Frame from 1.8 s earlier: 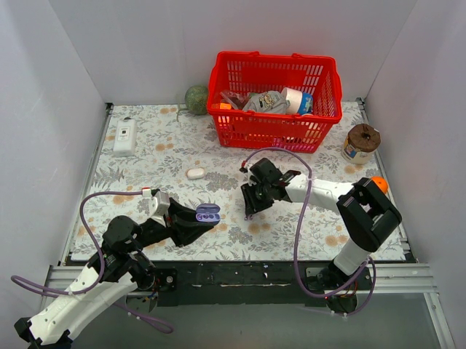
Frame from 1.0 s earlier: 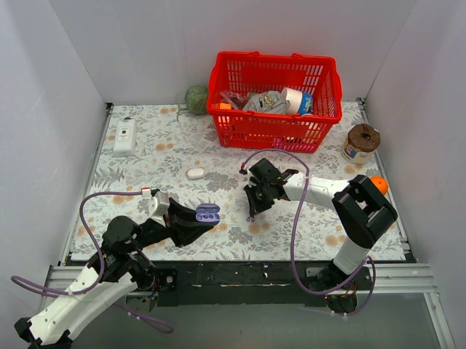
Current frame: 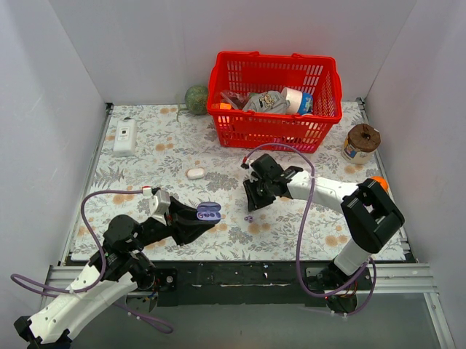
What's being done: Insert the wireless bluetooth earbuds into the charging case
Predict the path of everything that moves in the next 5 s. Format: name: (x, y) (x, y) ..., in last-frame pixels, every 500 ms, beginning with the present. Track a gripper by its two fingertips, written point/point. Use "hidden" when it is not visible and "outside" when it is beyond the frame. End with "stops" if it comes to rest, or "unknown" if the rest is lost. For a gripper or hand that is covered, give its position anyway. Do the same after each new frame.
purple charging case: (209, 212) (209, 212) (209, 212) (209, 212) (208, 212) (209, 212) (209, 212) (211, 210) (215, 194) (225, 173) (229, 164)
purple earbud: (248, 219) (248, 219) (248, 219) hidden hidden (248, 216) (249, 216) (251, 200) (248, 178) (244, 167) (242, 170)
robot's left gripper: (211, 215)/(214, 222) (212, 215)/(214, 222) (212, 215)/(214, 223) (211, 215)/(214, 223) (211, 215)/(214, 223) (211, 216)/(214, 223) (211, 216)/(214, 223) (212, 215)/(214, 223) (217, 197)/(221, 204) (229, 174)/(234, 180) (232, 165)/(236, 172)
robot's right gripper: (249, 209)/(254, 207) (249, 214)/(255, 211) (248, 219)/(255, 217) (248, 219)/(255, 217) (248, 218)/(254, 216) (249, 215)/(255, 213) (252, 214)/(253, 213) (254, 207)/(255, 206) (247, 169)/(248, 169) (250, 159)/(252, 158) (246, 163)/(247, 162)

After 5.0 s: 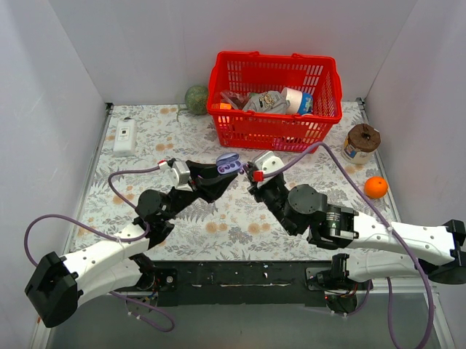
robot's right gripper: (245, 164)/(247, 163) (241, 157)/(243, 156) (241, 159)/(242, 158) (241, 158)/(242, 157) (240, 160)/(242, 159) (242, 157)/(244, 156) (242, 159)/(243, 158) (237, 162)/(239, 161) stops

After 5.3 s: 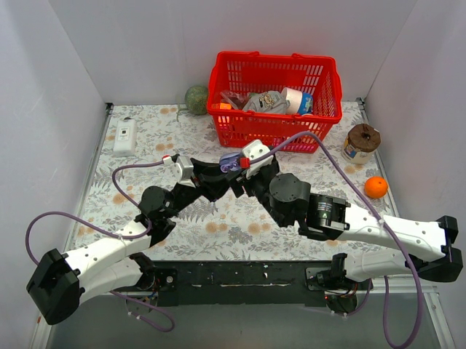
purple charging case: (231, 163) (232, 163) (231, 169) (234, 186) (235, 199) stops
purple earbud: (234, 167) (236, 165) (235, 172) (237, 191) (239, 204) stops
robot's left gripper: (234, 165)/(239, 172) (234, 165)/(239, 172) (234, 167)/(238, 174) (237, 192)/(238, 201) (235, 198)/(236, 207) (235, 202)/(234, 211) stops
robot's right gripper: (228, 168)/(250, 153) (224, 172)/(251, 152) (226, 166)/(253, 144) (237, 152)/(250, 138) (233, 186)/(243, 168) (236, 201)/(243, 186) (234, 198)/(241, 185) (233, 203)/(239, 191) (234, 202)/(240, 191) (236, 198)/(240, 191) (239, 194)/(240, 193)

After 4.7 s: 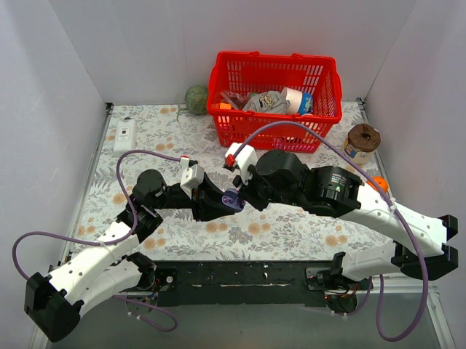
purple charging case: (234, 200) (233, 199) (231, 197) (228, 191) (227, 188) (228, 193) (229, 197) (228, 199) (232, 194) (233, 188) (232, 180)
purple earbud: (237, 204) (237, 204) (234, 201) (232, 194) (232, 193) (232, 197) (232, 201) hidden hidden hidden hidden
robot's left gripper: (234, 202)/(235, 210) (234, 202)/(234, 210) (233, 199)/(233, 208) (231, 194)/(232, 202) (229, 190)/(231, 198) (230, 193)/(231, 202) (231, 198)/(231, 207) (231, 197)/(232, 205) (237, 189)/(240, 192) (234, 189)/(239, 187) (226, 182)/(238, 178)
robot's right gripper: (238, 195)/(240, 192) (237, 195)/(240, 191) (236, 194)/(239, 190) (235, 194)/(237, 191) (243, 186)/(251, 176) (238, 175)/(246, 169) (229, 181)/(234, 175) (228, 188)/(232, 182) (258, 179)/(269, 173) (265, 196)/(275, 191) (266, 198)/(278, 193)

